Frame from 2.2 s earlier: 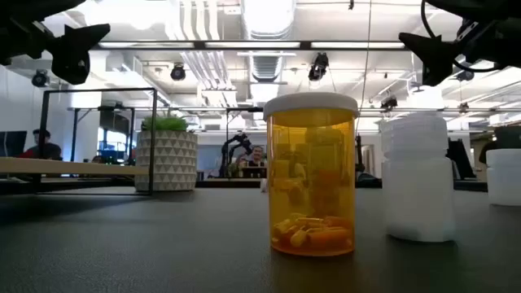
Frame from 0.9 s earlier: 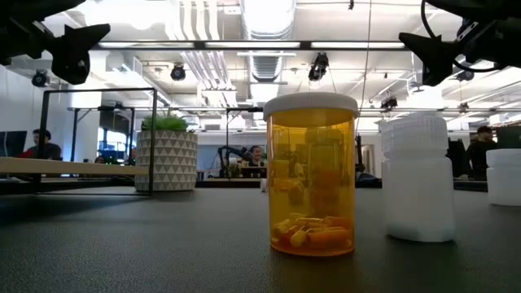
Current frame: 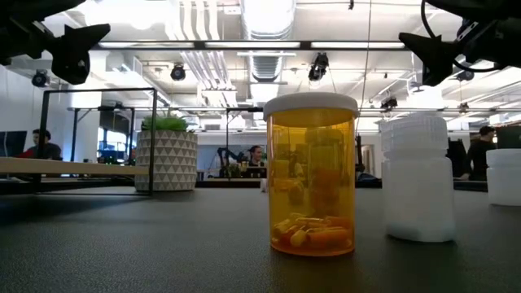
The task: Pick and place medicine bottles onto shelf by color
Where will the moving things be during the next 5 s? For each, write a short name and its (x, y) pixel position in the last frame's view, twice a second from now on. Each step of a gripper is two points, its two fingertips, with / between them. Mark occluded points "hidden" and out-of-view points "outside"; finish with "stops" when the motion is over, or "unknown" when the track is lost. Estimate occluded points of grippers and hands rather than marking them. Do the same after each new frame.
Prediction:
left gripper: (110, 28)/(88, 0) (110, 28)/(88, 0) (110, 28)/(88, 0) (109, 24)/(86, 0) (106, 13)/(80, 0) (102, 0)/(75, 0) (113, 0)/(86, 0) (122, 0)/(96, 0) outside outside outside
right gripper: (399, 36)/(424, 0) (399, 36)/(424, 0) (399, 36)/(424, 0) (398, 31)/(424, 0) (395, 16)/(419, 0) (387, 1)/(408, 0) (369, 5)/(388, 0) (354, 8)/(370, 0) (352, 11)/(363, 0) (352, 22)/(354, 5) (368, 71)/(354, 46)

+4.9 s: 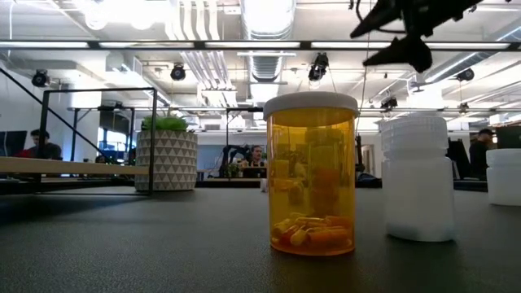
small pink pill bottle: hidden hidden hidden hidden hidden hidden hidden (362, 130) (339, 85) (311, 41) (297, 33)
left gripper: outside outside outside outside outside outside outside (265, 15)/(262, 0) (282, 32)/(285, 14) (297, 46)/(305, 27) (294, 44)/(303, 28)
right gripper: (363, 63)/(351, 36) (389, 100)/(368, 87) (416, 123)/(389, 122) (419, 153)/(392, 153) (425, 172)/(398, 172) (420, 178)/(399, 178) (415, 179)/(402, 179) (391, 149)/(380, 147) (347, 82)/(335, 75) (318, 41)/(306, 30) (302, 34)/(292, 21)

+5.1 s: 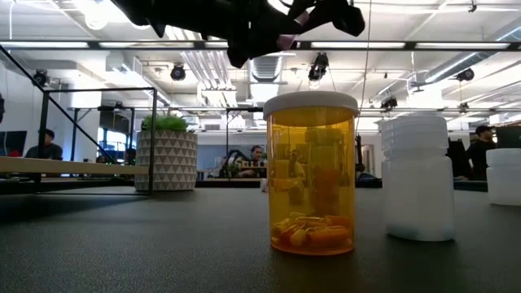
small pink pill bottle: (293, 31) (293, 26) (294, 20) (294, 17) hidden hidden hidden hidden hidden hidden hidden
left gripper: (293, 44)/(303, 28) (293, 39)/(302, 24) (292, 35)/(302, 19) (292, 32)/(301, 16) outside outside outside outside outside outside outside

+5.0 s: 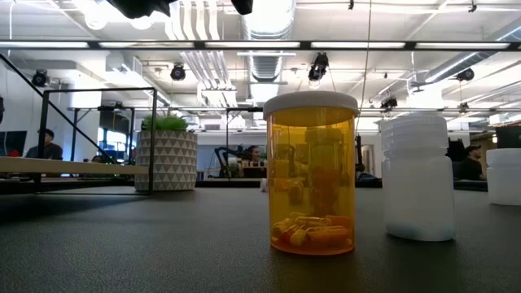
small pink pill bottle: hidden hidden (327, 26) (316, 33) (296, 46) (295, 46) (294, 49) (276, 54) (186, 55) (74, 88) (58, 106)
left gripper: outside (291, 9)/(293, 0) (291, 26)/(294, 3) (290, 42)/(294, 10) (289, 50)/(294, 17) (290, 55)/(293, 27) (290, 53)/(292, 33) (271, 57)/(277, 40) (180, 51)/(193, 45) (69, 77)/(87, 79) (52, 95)/(73, 98)
right gripper: outside outside (334, 23)/(316, 21) (323, 30)/(304, 29) (304, 42)/(285, 42) (303, 42)/(283, 42) (303, 40)/(286, 37) (312, 29)/(303, 13) (345, 26)/(341, 12) (361, 45)/(356, 37) (361, 47)/(355, 40)

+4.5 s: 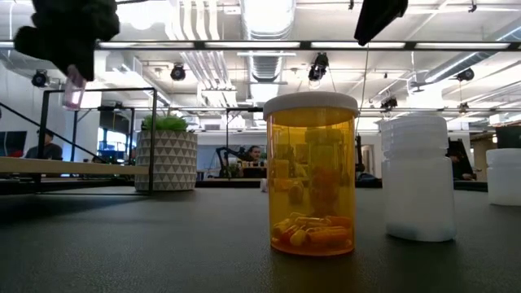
small pink pill bottle: (74, 88) (58, 106) (46, 125) (51, 136) (56, 141) (57, 141) (55, 142) (52, 142) stops
left gripper: (69, 77)/(87, 79) (52, 95)/(73, 98) (40, 113)/(63, 117) (44, 126)/(68, 130) (47, 132)/(74, 137) (47, 133)/(75, 139) (81, 100)/(101, 100) (122, 58)/(134, 51) (175, 30)/(180, 17) (225, 37)/(231, 21) (237, 52)/(248, 35)
right gripper: (361, 45)/(356, 37) (361, 47)/(355, 40) (360, 48)/(353, 41) (357, 47)/(349, 40) (357, 47)/(349, 40) (357, 47)/(349, 40) (353, 51)/(347, 43) (348, 56)/(343, 46) (349, 63)/(342, 48) (358, 71)/(349, 55) (368, 97)/(368, 85)

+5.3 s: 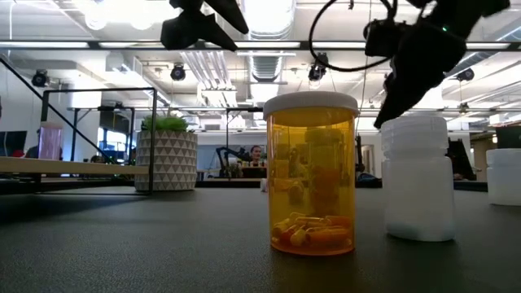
small amber pill bottle: hidden hidden hidden hidden hidden hidden hidden hidden hidden (291, 98) (259, 62)
left gripper: (236, 50)/(247, 33) (254, 73)/(268, 60) (272, 97)/(290, 88) (290, 120)/(311, 116) (304, 120)/(325, 113) (317, 119)/(340, 111) (319, 128)/(347, 122) (316, 152)/(340, 149) (317, 152)/(339, 150) (294, 108)/(314, 102) (251, 50)/(269, 37)
right gripper: (376, 127)/(382, 116) (382, 132)/(385, 121) (387, 137)/(388, 126) (392, 142)/(391, 130) stops

